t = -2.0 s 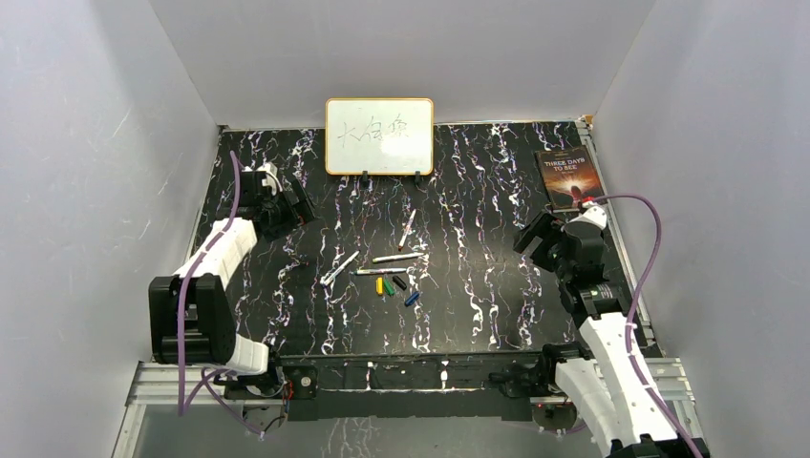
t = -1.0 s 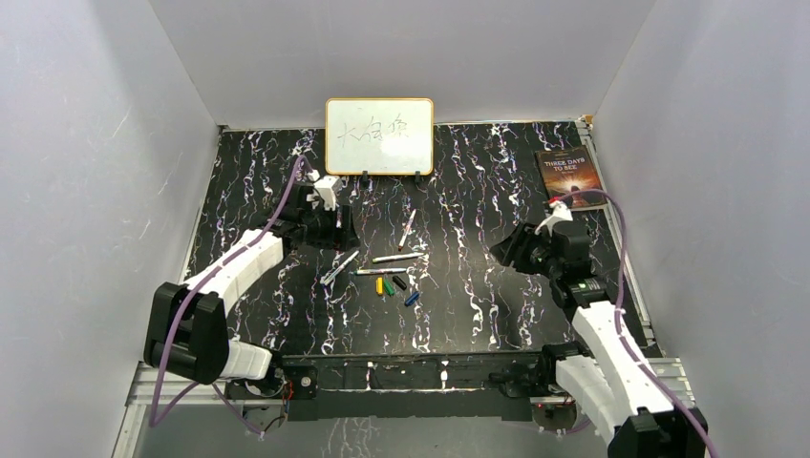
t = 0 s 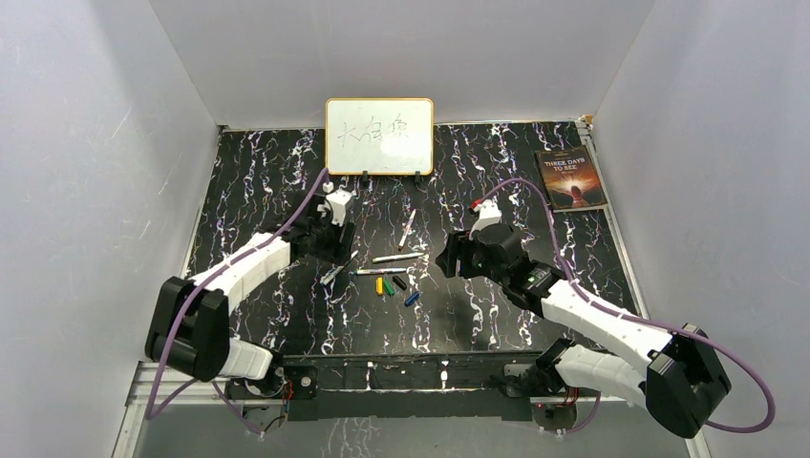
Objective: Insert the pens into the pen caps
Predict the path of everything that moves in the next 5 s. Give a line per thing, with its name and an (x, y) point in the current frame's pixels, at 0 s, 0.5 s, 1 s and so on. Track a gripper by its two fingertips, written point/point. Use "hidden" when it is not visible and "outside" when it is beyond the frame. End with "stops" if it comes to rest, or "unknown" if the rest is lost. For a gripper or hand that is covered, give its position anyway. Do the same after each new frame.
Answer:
white pen with blue tip: (339, 267) (339, 267) (339, 267) (339, 267) (358, 251) (375, 246) (379, 245) (382, 250) stops
robot's left gripper: (331, 249)/(351, 257) (335, 258)/(352, 266) (335, 264)/(345, 269) (343, 264)/(346, 266) (348, 259)/(351, 260) (366, 244)/(369, 246) (379, 242)/(382, 244) (381, 243)/(384, 245) (386, 247)/(389, 249) (387, 245)/(390, 247) (384, 235)/(400, 248)
robot's right gripper: (437, 258)/(458, 254) (439, 258)/(460, 255) (443, 258)/(464, 256) (443, 258)/(464, 256) (426, 254)/(450, 254) (390, 243)/(408, 244) (375, 243)/(394, 243) (380, 231)/(398, 232) (378, 224)/(395, 225) (386, 226)/(388, 226) (387, 221)/(390, 221)

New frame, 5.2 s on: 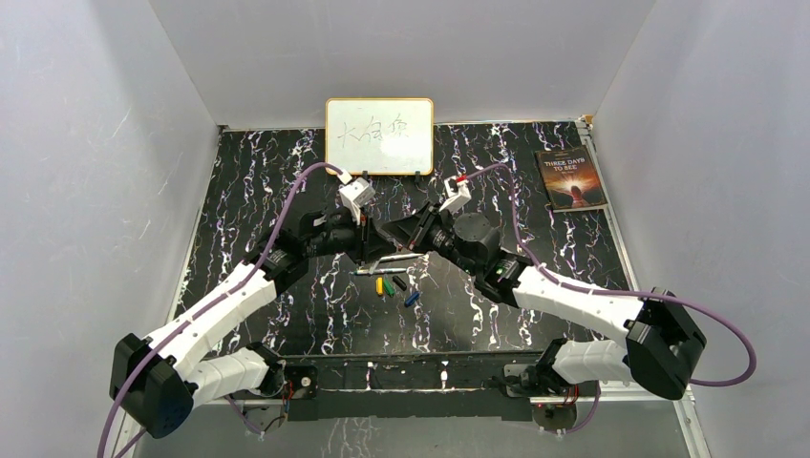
white pen with blue tip: (385, 249) (391, 249) (394, 249) (387, 236) (369, 222) (350, 217) (340, 214) stops
robot's left gripper: (394, 245)/(396, 247) (388, 242)/(397, 251) (393, 250)/(397, 254) (387, 244)/(389, 246) (364, 233)/(367, 234) (345, 232)/(349, 233) (336, 226)/(340, 226) stops
robot's right gripper: (384, 224)/(387, 224) (397, 222)/(399, 222) (398, 217)/(400, 218) (402, 220)/(416, 224) (446, 270)/(449, 271) (419, 281)/(436, 283) (406, 293)/(422, 294) (402, 291)/(415, 292) (402, 298)/(413, 298) (400, 297)/(415, 297) (405, 293)/(413, 293)

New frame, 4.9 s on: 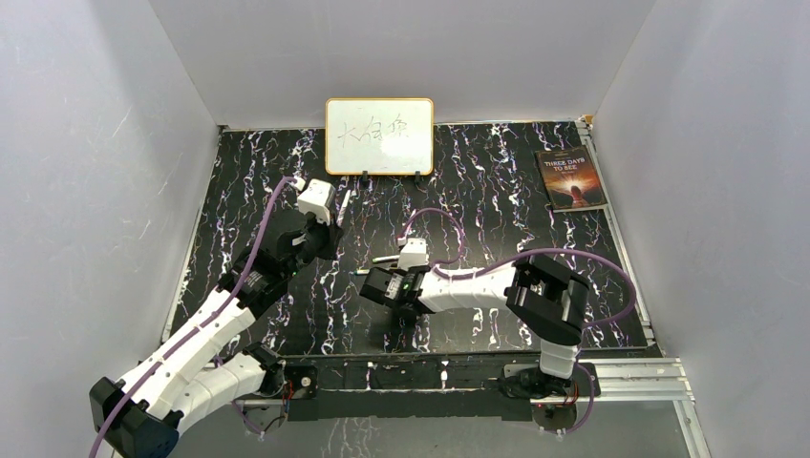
white pen with blue tip: (342, 214) (342, 214) (352, 222) (378, 244) (397, 254) (400, 253) (401, 252) (401, 251) (401, 246) (405, 237) (404, 235)
robot's left gripper: (340, 227)/(344, 228) (341, 227)/(345, 229) (346, 229)/(349, 231) (387, 274)/(389, 275) (401, 282)/(402, 284) (404, 277)/(406, 278) (407, 272)/(408, 273) (407, 270)/(408, 271) (409, 260)/(411, 261) (413, 251)/(415, 252) (410, 239)/(413, 242)
robot's right gripper: (403, 295)/(414, 295) (406, 293)/(412, 293) (414, 280)/(419, 281) (425, 228)/(429, 229) (411, 212)/(415, 213) (413, 207)/(417, 208) (409, 206)/(413, 206) (408, 207)/(412, 207) (409, 208)/(412, 208) (415, 208)/(418, 208) (423, 203)/(427, 203)

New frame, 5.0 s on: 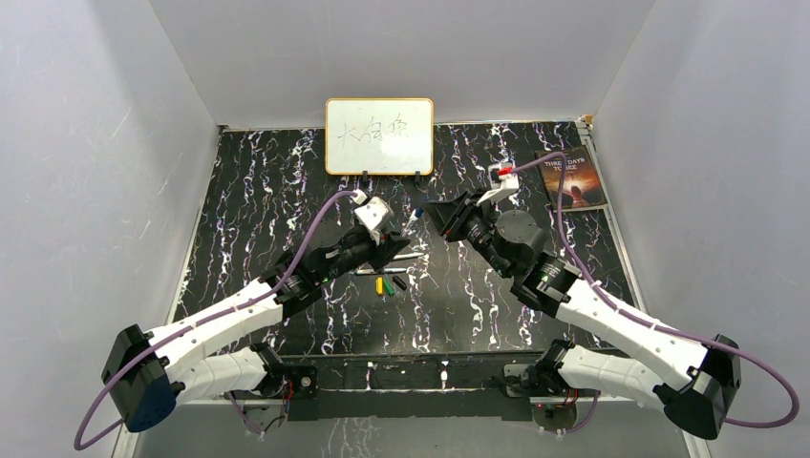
robot's right gripper: (424, 203)/(428, 203) (419, 206)/(428, 205) (413, 207)/(429, 205) (411, 206)/(422, 204) (409, 204)/(421, 203) (412, 204)/(416, 203) (413, 205)/(417, 205) (414, 205)/(418, 205) (412, 211)/(416, 210) (408, 218)/(413, 217) (404, 222)/(409, 222)

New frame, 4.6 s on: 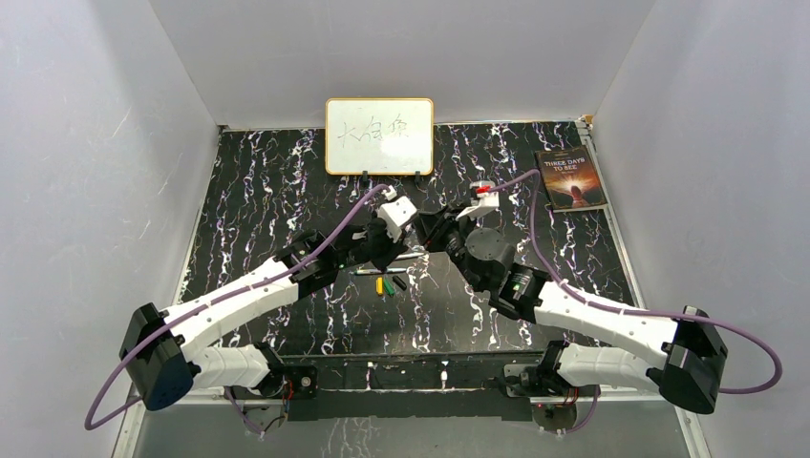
white pen with blue tip: (406, 235) (402, 240) (396, 248) hidden hidden (404, 250) (407, 235) (412, 218) (366, 234) (327, 244) (318, 250)
blue pen cap: hidden hidden hidden hidden hidden hidden (417, 218) (419, 199) (372, 213) hidden hidden
robot's left gripper: (405, 240)/(408, 244) (401, 245)/(404, 248) (392, 251)/(395, 254) (378, 265)/(381, 268) (403, 258)/(405, 261) (411, 260)/(413, 263) (414, 251)/(416, 254) (411, 233)/(414, 235) (341, 244)/(344, 244) (322, 262)/(325, 262) (316, 262)/(319, 262)
robot's right gripper: (409, 216)/(413, 216) (405, 222)/(409, 222) (395, 228)/(399, 228) (382, 239)/(387, 240) (407, 231)/(411, 231) (410, 232)/(414, 231) (406, 242)/(424, 240) (441, 254)/(462, 250) (437, 274)/(460, 270) stops

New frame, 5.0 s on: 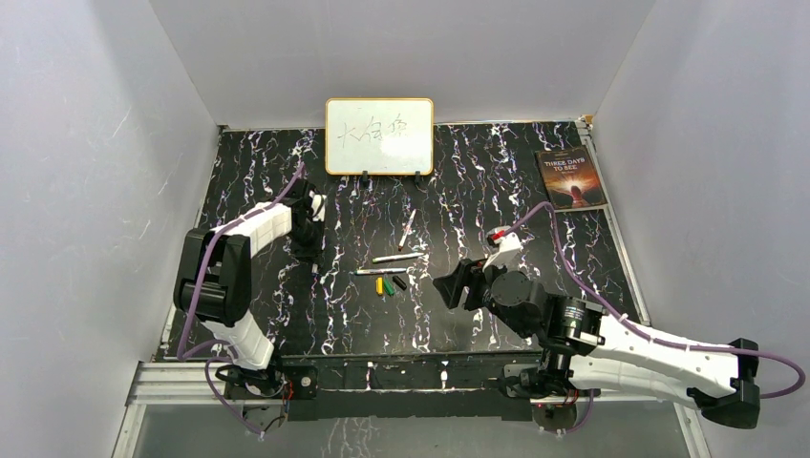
white pen with yellow tip: (397, 257) (397, 257) (397, 257) (397, 257) (397, 257) (397, 257) (397, 257) (397, 257) (401, 258) (407, 247) (407, 233)
robot's left gripper: (316, 263)/(319, 263) (313, 262)/(321, 262) (308, 258)/(325, 259) (327, 210)/(346, 216) (348, 223)/(361, 232) (385, 246)/(392, 253) (387, 256)/(394, 265) (390, 249)/(396, 258) (390, 254)/(393, 257) (395, 260)/(396, 261) (404, 242)/(406, 244)
robot's right gripper: (435, 279)/(458, 274) (435, 281)/(458, 276) (434, 282)/(457, 277) (425, 287)/(449, 281) (413, 262)/(422, 261) (438, 242)/(448, 243) (453, 259)/(464, 259) (453, 263)/(464, 264) (453, 263)/(465, 263) (452, 264)/(463, 264) (432, 245)/(450, 250)

